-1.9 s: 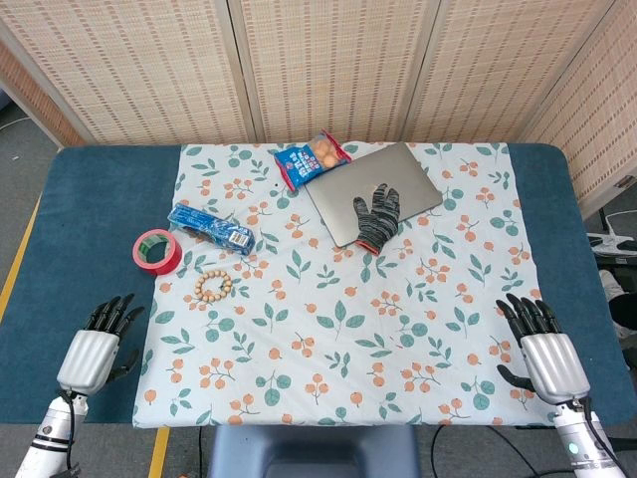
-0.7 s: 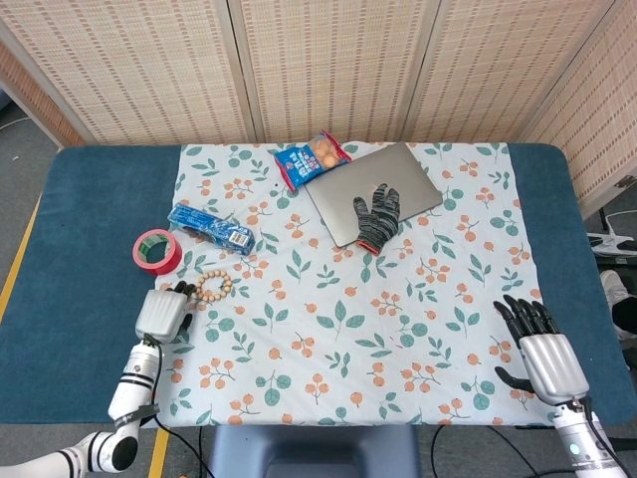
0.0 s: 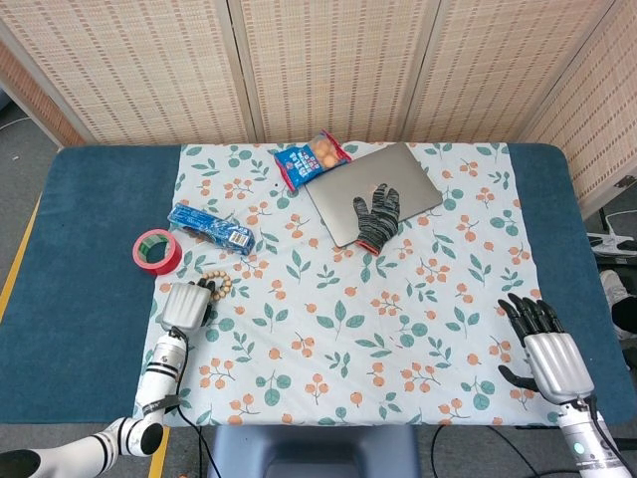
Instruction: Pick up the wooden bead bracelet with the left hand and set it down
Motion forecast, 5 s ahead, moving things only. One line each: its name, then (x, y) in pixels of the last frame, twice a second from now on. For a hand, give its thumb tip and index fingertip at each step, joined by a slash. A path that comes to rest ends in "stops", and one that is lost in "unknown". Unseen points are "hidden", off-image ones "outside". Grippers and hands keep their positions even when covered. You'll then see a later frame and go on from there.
wooden bead bracelet: (213, 286) (201, 290) (203, 278) (212, 276) (222, 274) (226, 279) (228, 285) stops
left robot hand: (211, 304)/(214, 284) (208, 297)/(211, 280) (204, 282)/(206, 264) (208, 277)/(213, 267) (219, 272)/(227, 279) (225, 272)/(234, 288) (225, 277)/(238, 294) (228, 274)/(240, 296) (225, 281)/(245, 292) (225, 284)/(242, 302) (230, 287)/(244, 301)

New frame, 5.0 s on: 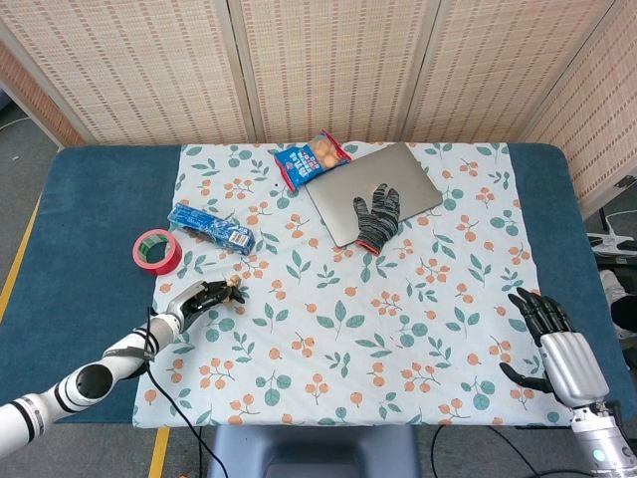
wooden bead bracelet: (231, 289) (228, 290) (229, 291) (231, 294) (233, 297) (232, 298) (231, 294) (233, 298) (233, 300) (235, 304) (231, 298)
left robot hand: (230, 287)/(244, 301) (222, 285)/(242, 300) (224, 286)/(243, 302) (227, 288)/(246, 303) (230, 291)/(248, 307) (230, 291)/(248, 307) (226, 287)/(246, 303) (229, 292)/(248, 307) (227, 294)/(250, 310) (231, 298)/(254, 314) (225, 292)/(245, 309)
right robot hand: (501, 363)/(509, 294) (500, 365)/(505, 297) (498, 369)/(501, 300) (498, 371)/(500, 302) stops

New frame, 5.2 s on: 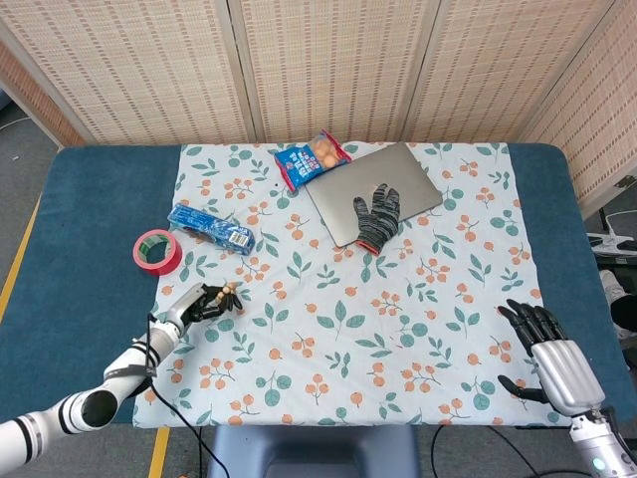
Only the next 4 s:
wooden bead bracelet: (229, 296) (231, 298) (229, 301) (211, 285) (225, 311) (227, 314) (231, 311) (237, 303) (239, 303)
left robot hand: (223, 290)/(241, 307) (223, 289)/(239, 307) (225, 293)/(236, 312) (215, 292)/(212, 278) (225, 326)/(229, 305) (230, 333)/(231, 303) (235, 331)/(235, 300) (243, 330)/(239, 292) (246, 330)/(244, 292)

